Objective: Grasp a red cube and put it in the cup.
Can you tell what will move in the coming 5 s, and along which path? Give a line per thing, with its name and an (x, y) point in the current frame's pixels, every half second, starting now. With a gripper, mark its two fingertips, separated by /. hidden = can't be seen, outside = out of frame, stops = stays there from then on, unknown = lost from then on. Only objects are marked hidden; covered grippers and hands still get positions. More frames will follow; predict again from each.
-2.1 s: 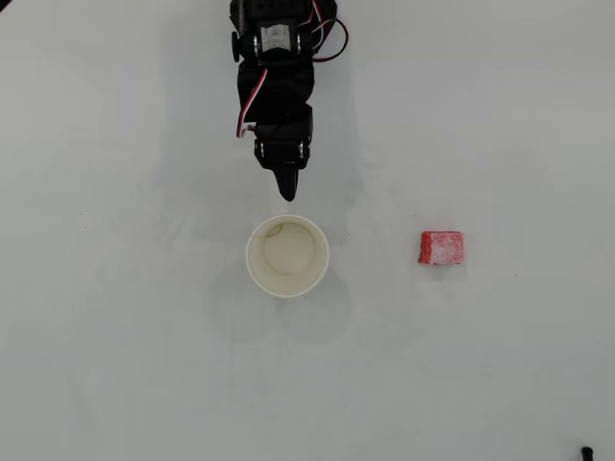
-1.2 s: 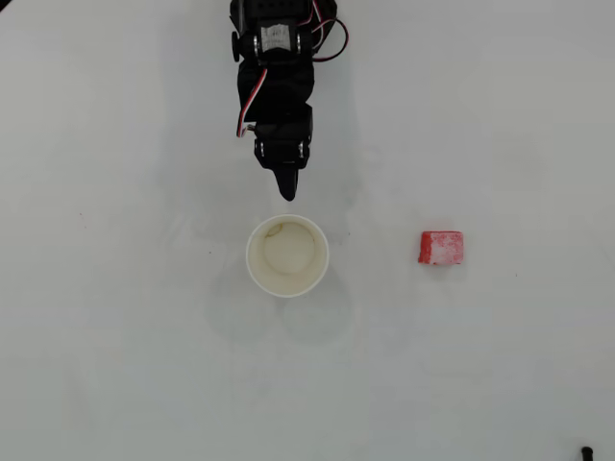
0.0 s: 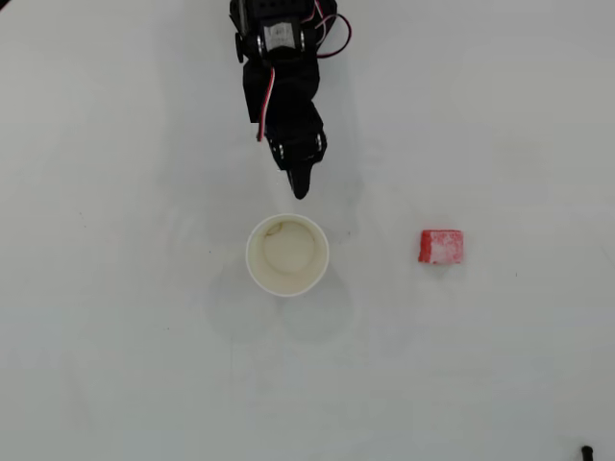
gripper: (298, 194)/(298, 194) (307, 199)/(307, 199) (322, 198)/(322, 198) (368, 175)/(368, 175) (389, 169)/(394, 166) (366, 192)/(372, 190) (361, 227)/(367, 225) (373, 225)/(379, 223) (387, 223)/(410, 214) (386, 223)/(445, 198) (365, 259)/(425, 244)

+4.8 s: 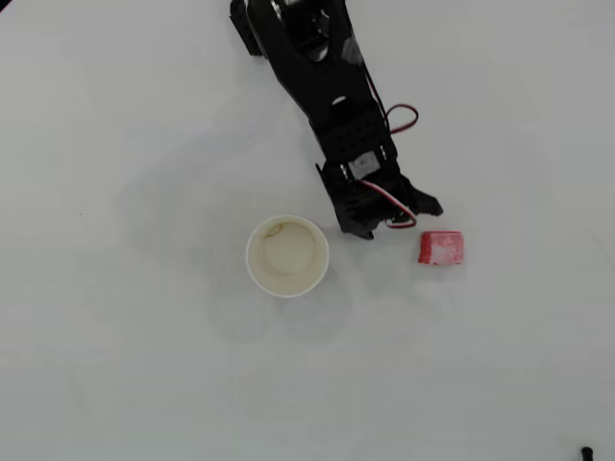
gripper: (377, 240)/(437, 221) (359, 269)/(420, 256) (380, 252)/(441, 235) (389, 227)/(449, 205) (384, 234)/(444, 215) (389, 235)/(448, 216) (391, 248)/(450, 230) (406, 241)/(464, 218) (409, 241)/(471, 229) (404, 238)/(461, 212) (400, 239)/(453, 206)

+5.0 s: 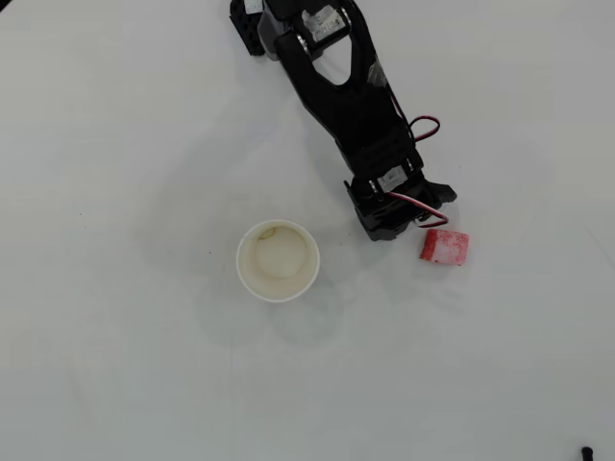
red cube: (444, 247) (444, 247) (444, 248) (443, 253) (440, 262) (432, 273) (418, 291) (404, 299) (395, 300) (391, 274) (382, 271)
gripper: (400, 239)/(453, 206) (413, 249)/(469, 220) (414, 257)/(469, 227) (410, 271)/(467, 244) (407, 280)/(464, 255) (403, 287)/(452, 267) (403, 288)/(423, 280) (391, 297)/(407, 291) (386, 307)/(403, 301) (380, 270)/(398, 263) (379, 270)/(398, 263)

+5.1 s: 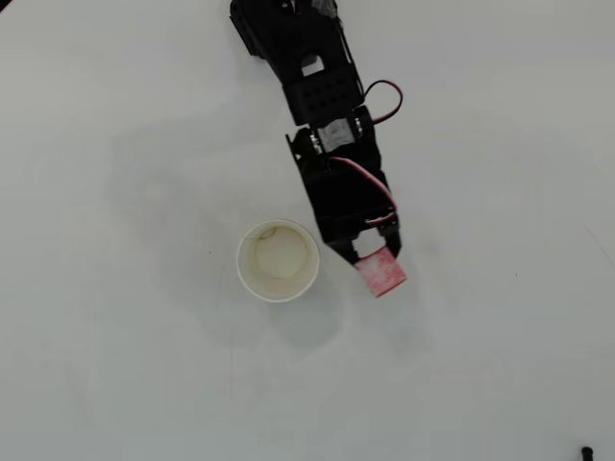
red cube: (380, 272) (353, 285) (317, 286) (297, 274) (297, 273) (292, 275) (287, 269) (281, 262) stops
gripper: (371, 273)/(389, 267) (342, 287)/(361, 283) (307, 287)/(326, 286) (286, 275)/(304, 275) (284, 274)/(309, 274) (275, 274)/(314, 276) (259, 272)/(297, 276) (238, 270)/(277, 276) (236, 289)/(274, 301) (233, 285)/(268, 300) (184, 251)/(215, 272)

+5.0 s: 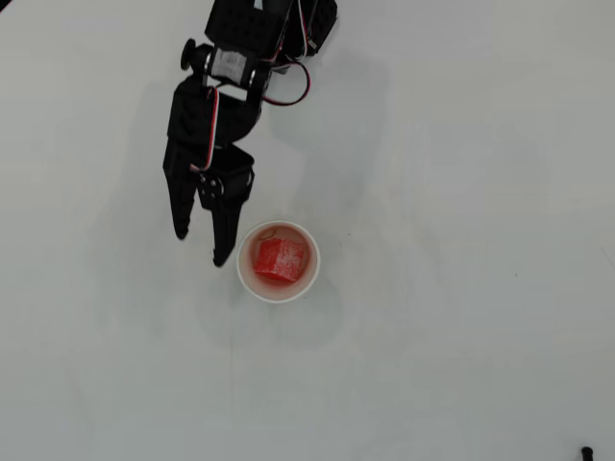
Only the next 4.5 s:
gripper: (184, 251)/(215, 272) (192, 220)/(193, 222) (261, 220)/(261, 220) (297, 203)/(297, 203) (297, 188)/(297, 188) (297, 183)/(297, 183) (297, 188)/(297, 188) stops

